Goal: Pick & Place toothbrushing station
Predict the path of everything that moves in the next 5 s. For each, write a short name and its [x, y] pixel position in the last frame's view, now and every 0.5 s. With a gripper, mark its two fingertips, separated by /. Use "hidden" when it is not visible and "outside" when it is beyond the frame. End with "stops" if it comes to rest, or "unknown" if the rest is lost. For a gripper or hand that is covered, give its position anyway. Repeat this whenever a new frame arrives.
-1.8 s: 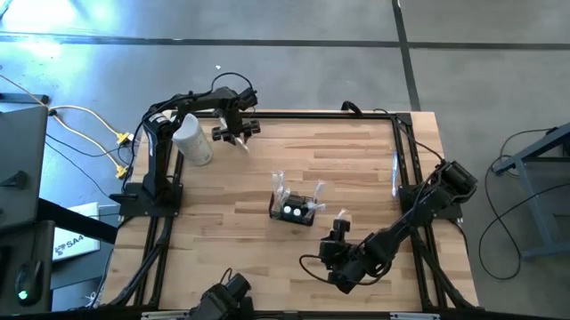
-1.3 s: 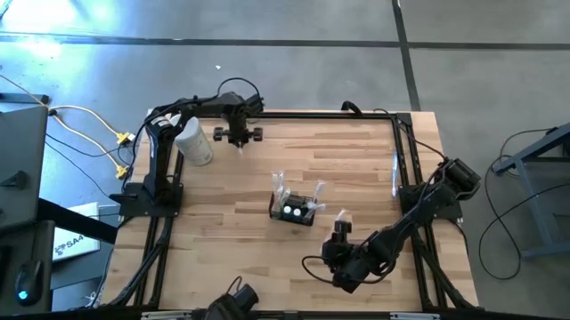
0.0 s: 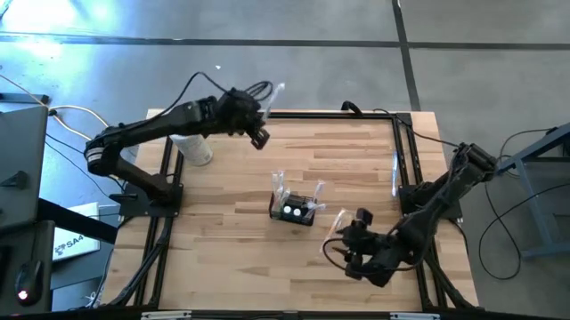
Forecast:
white toothbrush in clear wrapper: [270, 104] [280, 180] [274, 243] [276, 244] [291, 229] [294, 232] [303, 234] [317, 228] [311, 209] [306, 210] [304, 210]
robot's left gripper: [263, 121]/[264, 122] [278, 183]/[278, 184] [270, 241]/[270, 242] [273, 245]/[272, 247] [287, 232]/[287, 234] [287, 234]/[286, 235] [288, 227]/[286, 237] [282, 208]/[281, 225] [274, 197]/[275, 213] stops
robot's right gripper: [333, 247]/[336, 233] [323, 220]/[330, 207] [296, 237]/[299, 220] [289, 245]/[289, 226] [288, 245]/[286, 228] [287, 236]/[287, 233] [294, 237]/[294, 236] [316, 227]/[316, 226] [307, 207]/[308, 206] [301, 208]/[302, 207] [299, 208]/[300, 207]

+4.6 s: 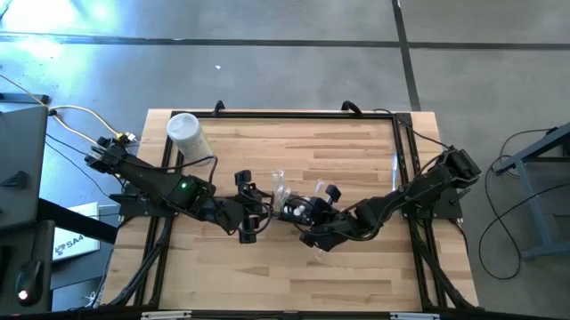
robot's right gripper: [300, 208]/[301, 207] [299, 208]/[300, 207] [297, 212]/[300, 206] [295, 214]/[303, 202] [303, 225]/[307, 211] [350, 233]/[357, 222] [375, 181]/[387, 175] [386, 174]/[398, 173] [392, 174]/[404, 172] [392, 175]/[403, 173] [394, 178]/[406, 176]

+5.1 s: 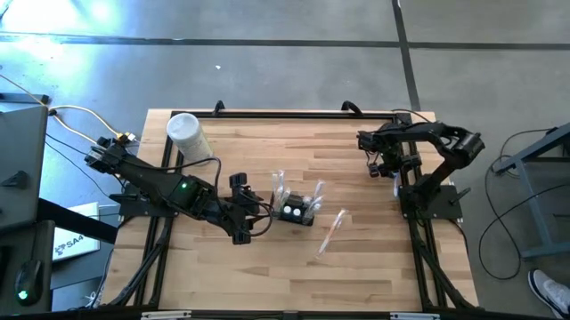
blue toothbrush in clear wrapper: [396, 175] [397, 175] [397, 175] [396, 178] [393, 180] [388, 180] [380, 179] [372, 176] [364, 174] [354, 174] [358, 202]
robot's left gripper: [264, 200]/[265, 216] [263, 200]/[265, 216] [264, 200]/[265, 216] [265, 200]/[267, 216] [267, 200]/[268, 217] [266, 201]/[268, 217] [267, 203]/[268, 219] [268, 205]/[269, 220] [263, 203]/[264, 219] [263, 208]/[263, 224] [269, 216]/[268, 232]
robot's right gripper: [394, 178]/[405, 176] [393, 180]/[402, 178] [392, 182]/[400, 179] [392, 184]/[399, 181] [378, 189]/[385, 186] [378, 187]/[385, 185] [381, 188]/[388, 185] [381, 188]/[382, 188] [364, 173]/[365, 172] [355, 177]/[355, 177] [348, 196]/[349, 195]

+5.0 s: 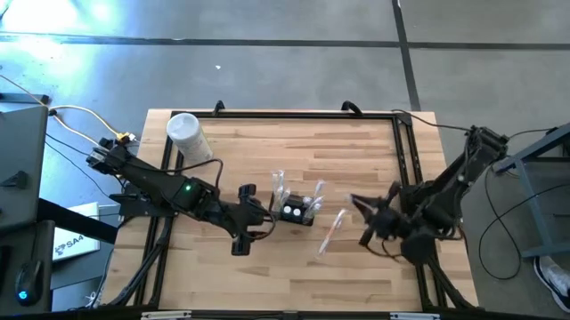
blue toothbrush in clear wrapper: [358, 202] [323, 226] [302, 247] [297, 253] [286, 238] [280, 232] [277, 228] [281, 231] [285, 232] [279, 250] [287, 260]
robot's left gripper: [269, 216]/[268, 232] [280, 237]/[275, 254] [274, 249]/[268, 264] [276, 246]/[272, 258] [278, 245]/[275, 257] [280, 235]/[280, 248] [280, 244]/[279, 255] [277, 248]/[277, 249] [279, 246]/[279, 247] [285, 250]/[284, 252] [291, 258]/[291, 259]
robot's right gripper: [348, 196]/[349, 195] [324, 221]/[325, 220] [300, 237]/[300, 236] [297, 253]/[298, 252] [282, 230]/[282, 230] [280, 220]/[280, 220] [279, 222]/[279, 222] [283, 236]/[284, 235] [306, 256]/[314, 246] [311, 250]/[321, 234] [315, 252]/[323, 239]

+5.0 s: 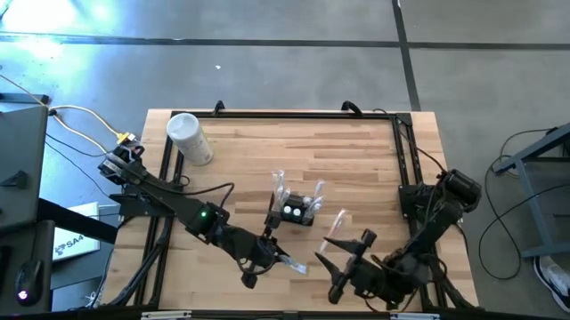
blue toothbrush in clear wrapper: [287, 260] [289, 258] [290, 256] [292, 248] [294, 237] [301, 236] [310, 240] [310, 240] [312, 238] [318, 233] [346, 223]
robot's left gripper: [291, 258]/[291, 259] [295, 255]/[294, 256] [292, 254]/[292, 255] [292, 225]/[292, 227] [296, 227]/[295, 228] [305, 240]/[304, 241] [312, 241]/[311, 242] [311, 241]/[311, 242] [312, 238]/[312, 239] [312, 237]/[309, 242] [304, 229]/[300, 242]
robot's right gripper: [315, 252]/[323, 239] [313, 258]/[320, 245] [305, 263]/[311, 249] [306, 255]/[312, 242] [326, 234]/[325, 220] [328, 241]/[326, 227] [316, 251]/[315, 234] [312, 253]/[309, 232] [309, 244]/[308, 238] [310, 241]/[310, 240] [332, 224]/[333, 223]

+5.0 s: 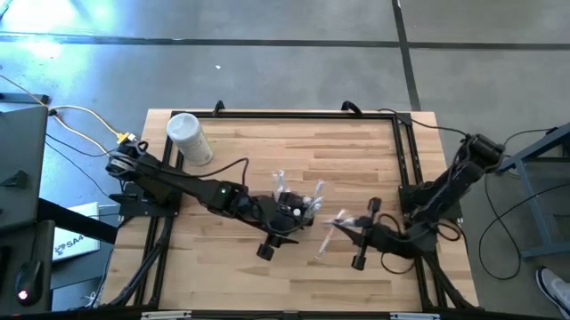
blue toothbrush in clear wrapper: [346, 223] [344, 211] [330, 197] [319, 195] [314, 198] [310, 199] [309, 200] [305, 204] stops
robot's left gripper: [304, 229]/[300, 242] [286, 213]/[283, 226] [274, 204]/[272, 218] stops
robot's right gripper: [332, 224]/[333, 223] [336, 211]/[337, 210] [324, 194]/[324, 193] [314, 192]/[314, 192] [309, 195]/[309, 194] [307, 199]/[307, 198] [306, 203]/[307, 200] [306, 206]/[311, 196] [310, 209]/[313, 199] [317, 208]/[322, 195] [335, 235]/[335, 220]

